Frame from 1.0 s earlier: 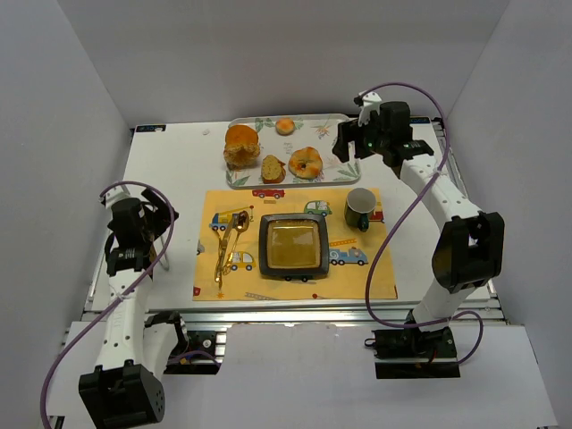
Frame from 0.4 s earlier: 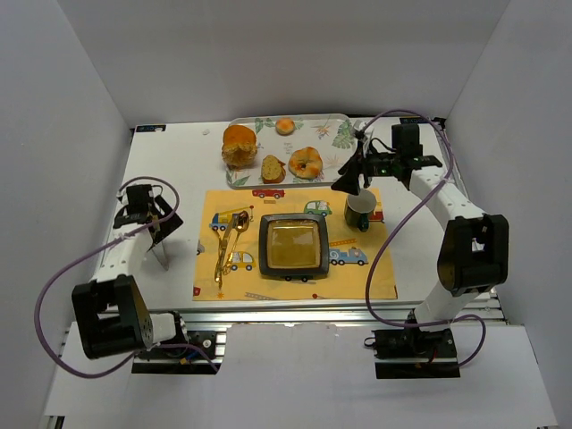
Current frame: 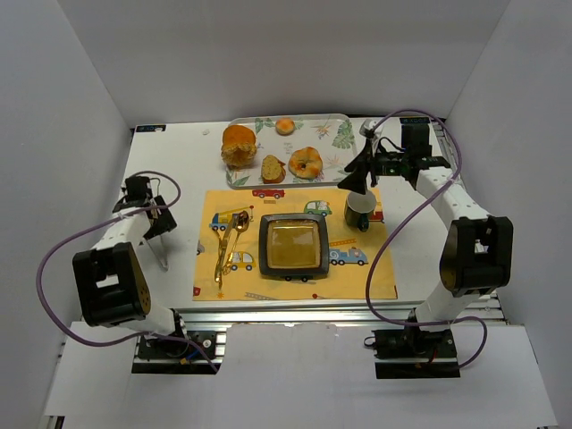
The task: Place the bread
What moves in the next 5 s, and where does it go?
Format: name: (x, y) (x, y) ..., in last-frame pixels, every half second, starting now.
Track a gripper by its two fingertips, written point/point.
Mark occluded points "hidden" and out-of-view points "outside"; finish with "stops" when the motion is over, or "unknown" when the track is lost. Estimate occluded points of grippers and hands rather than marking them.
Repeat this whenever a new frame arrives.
metal tongs: (156, 238) (157, 237) (189, 189) (220, 169) (236, 167) stops
robot's left gripper: (141, 242)/(166, 231) (145, 236)/(156, 231) (180, 208)/(181, 208) (213, 175)/(218, 165) (239, 176)/(243, 165) (241, 173)/(244, 161) (243, 172)/(245, 159) (244, 167)/(245, 154) (244, 166)/(245, 153) (244, 165)/(244, 162) (243, 166)/(244, 163)
robot's right gripper: (337, 185)/(344, 170) (344, 182)/(352, 168) (351, 178)/(358, 164) (350, 178)/(357, 164) (349, 180)/(356, 166) (349, 180)/(356, 166) (354, 178)/(361, 164) stops

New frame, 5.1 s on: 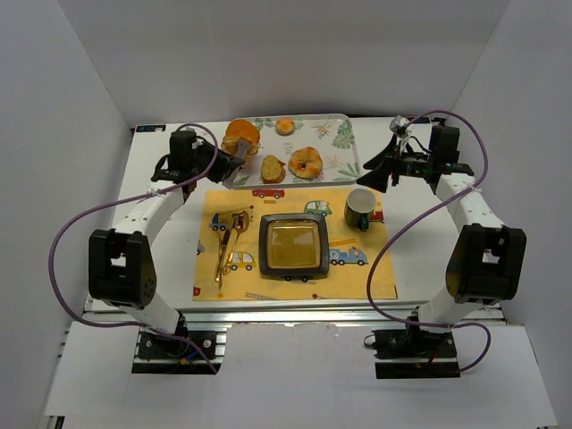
large orange bread loaf: (240, 139) (267, 157) (309, 212) (309, 227) (296, 239) (294, 239) (293, 244) (290, 251) stops
metal tongs: (236, 164) (255, 183) (286, 232) (286, 243) (280, 250) (278, 252) (275, 250) (262, 230) (216, 201) (168, 229) (164, 235)
robot's left gripper: (242, 165)/(243, 162) (260, 189)/(264, 187) (289, 238)/(294, 237) (289, 247)/(294, 246) (279, 255)/(291, 254) (272, 256)/(289, 253) (273, 254)/(288, 250) (282, 234)/(286, 233) (185, 213)/(188, 212) (166, 228)/(170, 228) (150, 229)/(177, 225)
robot's right gripper: (356, 180)/(363, 166) (356, 183)/(363, 169) (356, 183)/(363, 169) (357, 183)/(363, 168) (357, 183)/(363, 168) (357, 183)/(363, 168) (357, 183)/(363, 168) (357, 183)/(363, 168) (354, 185)/(361, 169) (347, 185)/(358, 167) (350, 161)/(369, 147)

